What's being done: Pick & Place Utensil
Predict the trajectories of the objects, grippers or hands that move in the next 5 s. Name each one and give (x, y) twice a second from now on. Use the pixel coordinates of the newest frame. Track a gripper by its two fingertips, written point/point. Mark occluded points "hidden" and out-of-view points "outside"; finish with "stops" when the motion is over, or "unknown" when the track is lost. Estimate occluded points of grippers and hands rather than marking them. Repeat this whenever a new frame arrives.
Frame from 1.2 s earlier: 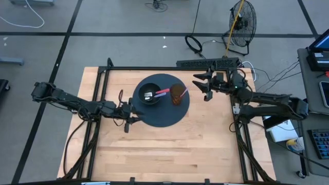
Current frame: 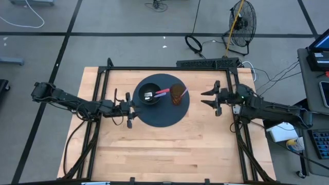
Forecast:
robot's left gripper: (146, 107)/(146, 111) (146, 103)/(146, 108) (146, 103)/(146, 107) (144, 103)/(144, 107) (135, 100)/(136, 104) (132, 101)/(132, 106) (130, 101)/(130, 105) (129, 104)/(129, 108) (129, 108)/(128, 113) stops
robot's right gripper: (201, 99)/(201, 93) (205, 102)/(205, 97) (205, 107)/(205, 101) (205, 106)/(206, 100) (207, 106)/(208, 100) (207, 105)/(207, 100) (207, 106)/(207, 101) (207, 106)/(207, 101) (207, 108)/(207, 102) stops

